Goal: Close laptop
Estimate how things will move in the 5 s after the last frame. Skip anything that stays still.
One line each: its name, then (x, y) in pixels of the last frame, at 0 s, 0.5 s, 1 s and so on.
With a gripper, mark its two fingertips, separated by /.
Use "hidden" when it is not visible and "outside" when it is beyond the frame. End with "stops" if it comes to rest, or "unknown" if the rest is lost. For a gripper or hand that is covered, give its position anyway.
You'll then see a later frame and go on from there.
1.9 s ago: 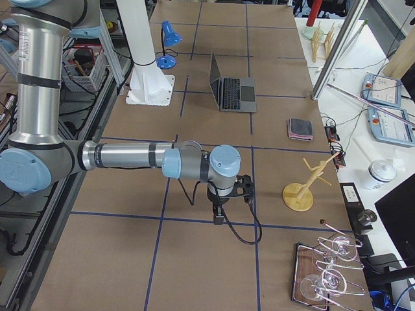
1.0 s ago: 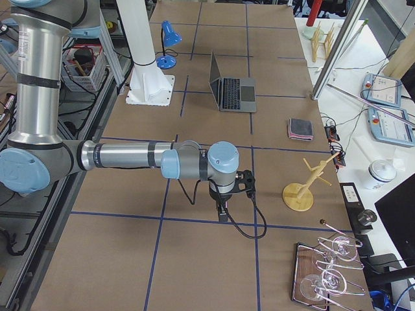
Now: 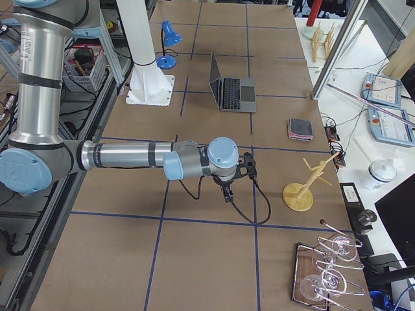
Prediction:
robot's left gripper: (241, 4)/(237, 8) (236, 19)/(232, 23) (227, 33)/(225, 36) (217, 43)/(215, 45) (209, 49)/(207, 51) (204, 56)/(202, 57) (199, 63)/(199, 63) (201, 62)/(201, 62) (208, 60)/(208, 60) (216, 58)/(216, 58) (221, 60)/(221, 60)
robot's right gripper: (222, 174)/(227, 195) (221, 152)/(225, 172) (214, 131)/(216, 150) (207, 111)/(208, 129) (198, 98)/(198, 115) (196, 92)/(196, 99) (199, 84)/(199, 85) (204, 81)/(204, 81) (211, 82)/(211, 82) (215, 82)/(215, 82) (219, 83)/(219, 83)

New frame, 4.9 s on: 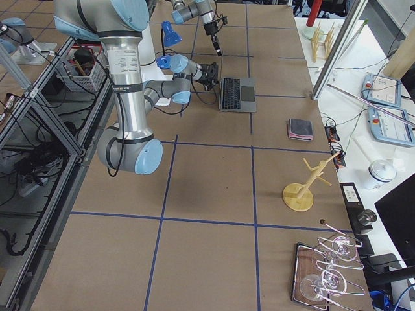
grey laptop: (230, 88) (232, 88) (234, 88) (235, 90) (236, 91) (237, 92) stops
robot's left gripper: (219, 59)/(219, 59) (224, 61)/(224, 61) (227, 63)/(227, 63) (232, 66)/(232, 66) (236, 70)/(236, 70) (239, 78)/(239, 79) (240, 81)/(240, 81) (236, 75)/(237, 80) (232, 58)/(231, 66) (234, 39)/(231, 46) (236, 11)/(233, 17)
robot's right gripper: (217, 83)/(217, 83) (223, 83)/(223, 83) (230, 86)/(230, 86) (236, 89)/(236, 90) (242, 94)/(242, 94) (245, 102)/(245, 102) (245, 104)/(245, 105) (244, 100)/(242, 109) (237, 102)/(236, 114) (233, 126)/(236, 139) (228, 163)/(234, 180)

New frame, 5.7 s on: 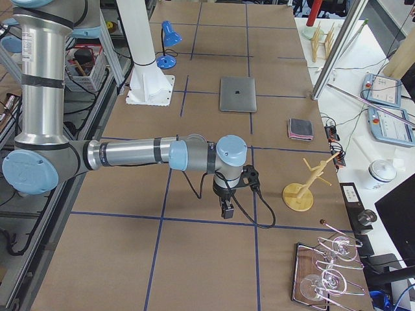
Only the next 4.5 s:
robot's right gripper: (218, 193)/(224, 215) (216, 194)/(221, 216) (215, 195)/(218, 218) stops

